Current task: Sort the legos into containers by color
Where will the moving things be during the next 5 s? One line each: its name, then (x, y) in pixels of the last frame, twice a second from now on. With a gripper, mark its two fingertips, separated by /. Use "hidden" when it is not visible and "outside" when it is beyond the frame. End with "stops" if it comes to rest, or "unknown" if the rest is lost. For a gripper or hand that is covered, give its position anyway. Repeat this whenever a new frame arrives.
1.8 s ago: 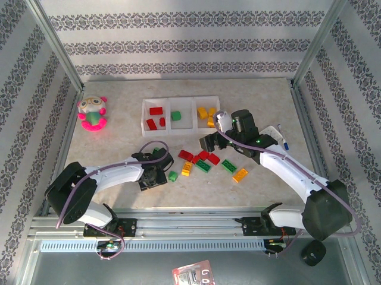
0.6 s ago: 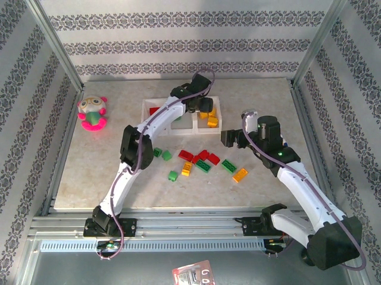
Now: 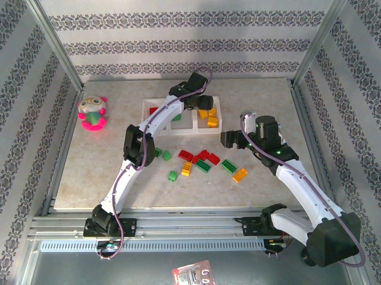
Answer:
long green lego brick: (229, 166) (229, 166) (229, 166) (229, 167) (226, 163) (216, 139) (202, 121) (186, 111) (184, 115) (186, 119) (186, 119)
robot's left gripper: (195, 103)/(207, 104) (194, 102)/(212, 104) (187, 104)/(205, 112) (171, 138)/(188, 149) (167, 139)/(184, 151) (166, 139)/(183, 150) (159, 141)/(177, 151) (155, 142)/(174, 151) (145, 148)/(166, 152) (143, 151)/(159, 152) (149, 153)/(160, 155)
robot's right gripper: (223, 134)/(242, 130) (224, 134)/(244, 131) (228, 146)/(247, 149) (218, 165)/(233, 163) (224, 166)/(230, 165) (218, 145)/(223, 144) (192, 114)/(197, 114) (180, 102)/(184, 102) (179, 108)/(194, 106) (194, 128)/(210, 123) (196, 130)/(213, 125)

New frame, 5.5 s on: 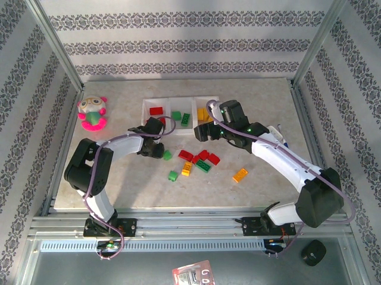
long green lego brick: (203, 166) (203, 166) (203, 166) (203, 166) (203, 166) (203, 166) (204, 166) (204, 166) hidden (181, 125) (180, 125)
robot's left gripper: (154, 153)/(159, 154) (154, 140)/(159, 141) (169, 110)/(174, 111) (171, 107)/(177, 108) (164, 108)/(182, 111) (159, 129)/(174, 142) (154, 143)/(168, 158) (155, 142)/(169, 157) (155, 140)/(170, 153) (151, 140)/(168, 148) (144, 141)/(163, 146)
robot's right gripper: (197, 131)/(214, 125) (197, 131)/(214, 126) (200, 132)/(217, 127) (201, 132)/(219, 127) (199, 141)/(215, 134) (199, 169)/(209, 162) (201, 166)/(205, 164) (200, 155)/(204, 152) (184, 123)/(188, 121) (176, 117)/(187, 112) (181, 122)/(197, 114)

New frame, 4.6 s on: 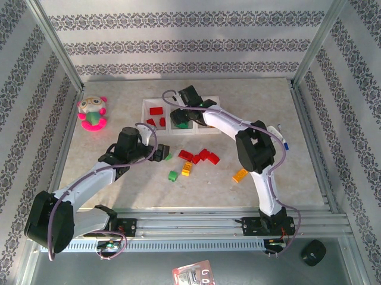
small green lego brick: (167, 156) hidden hidden hidden hidden hidden (177, 119) hidden hidden (177, 119) hidden
robot's left gripper: (150, 140)/(167, 147) (144, 141)/(163, 146) (159, 143)/(170, 154) (167, 153)/(171, 159) (167, 149)/(170, 153) (172, 119)/(177, 120) (179, 109)/(185, 110) (171, 112)/(188, 122) (172, 130)/(184, 147) (168, 136)/(182, 151) (158, 140)/(177, 147)
robot's right gripper: (175, 117)/(188, 111) (183, 125)/(199, 118) (196, 139)/(212, 131) (198, 142)/(214, 135) (199, 140)/(217, 133) (200, 139)/(217, 132) (204, 135)/(222, 129) (211, 141)/(229, 135) (209, 157)/(224, 152) (209, 161)/(219, 158) (211, 159)/(216, 157)

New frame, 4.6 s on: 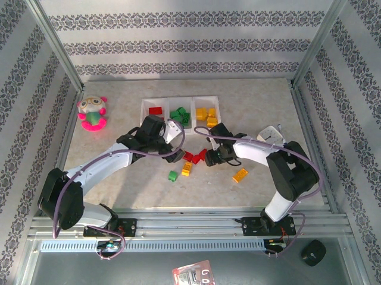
robot's left gripper: (169, 136)/(182, 152) (158, 140)/(178, 147) (153, 145)/(173, 143) (141, 151)/(161, 145) (135, 153)/(156, 147) (150, 145)/(169, 152) (187, 139)/(200, 152) (197, 145)/(207, 156) (199, 152)/(203, 156) (195, 135)/(200, 139) (161, 119)/(167, 121)
robot's right gripper: (209, 161)/(219, 158) (211, 159)/(216, 157) (197, 137)/(201, 135) (166, 116)/(170, 114) (154, 113)/(164, 109) (179, 119)/(194, 115) (226, 133)/(243, 135) (233, 143)/(250, 145) (232, 144)/(249, 147) (228, 145)/(245, 147) (219, 144)/(236, 145)

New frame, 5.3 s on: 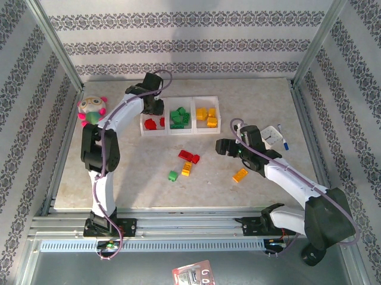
long yellow lego brick: (240, 175) (240, 175) (240, 175) (240, 175) (238, 174) (234, 172) (228, 155) (216, 127) (208, 110) stops
robot's left gripper: (152, 110)/(158, 111) (150, 111)/(164, 112) (160, 113)/(177, 122) (179, 133)/(188, 151) (179, 142)/(186, 161) (179, 142)/(186, 162) (175, 142)/(185, 161) (167, 140)/(180, 157) (159, 143)/(175, 155) (158, 154)/(177, 162) (157, 166)/(176, 172)
robot's right gripper: (218, 144)/(235, 145) (221, 141)/(238, 143) (224, 145)/(244, 150) (227, 156)/(246, 167) (227, 165)/(244, 176) (231, 168)/(238, 173) (230, 159)/(232, 160) (213, 116)/(214, 117) (200, 99)/(212, 103) (205, 115)/(224, 117) (207, 128)/(226, 129)

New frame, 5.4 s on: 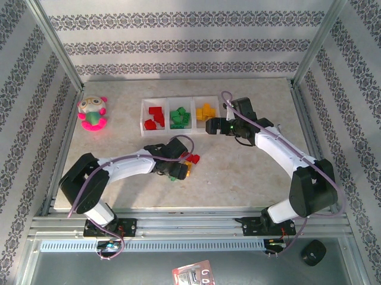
small green lego brick: (173, 176) hidden hidden hidden hidden (185, 113) (186, 113) (186, 113) (186, 113) (186, 113) hidden
robot's left gripper: (165, 167)/(182, 173) (166, 173)/(179, 177) (168, 175)/(175, 177) (168, 136)/(175, 137) (174, 109)/(181, 110) (171, 105)/(188, 108) (162, 120)/(179, 131) (154, 146)/(168, 160) (151, 148)/(167, 162) (148, 146)/(165, 158) (142, 145)/(160, 155)
robot's right gripper: (209, 127)/(227, 127) (209, 126)/(228, 127) (210, 125)/(228, 127) (211, 124)/(229, 126) (213, 126)/(231, 128) (214, 126)/(232, 128) (199, 144)/(217, 140) (190, 160)/(202, 153) (192, 160)/(199, 156) (192, 157)/(198, 154) (172, 130)/(178, 128)

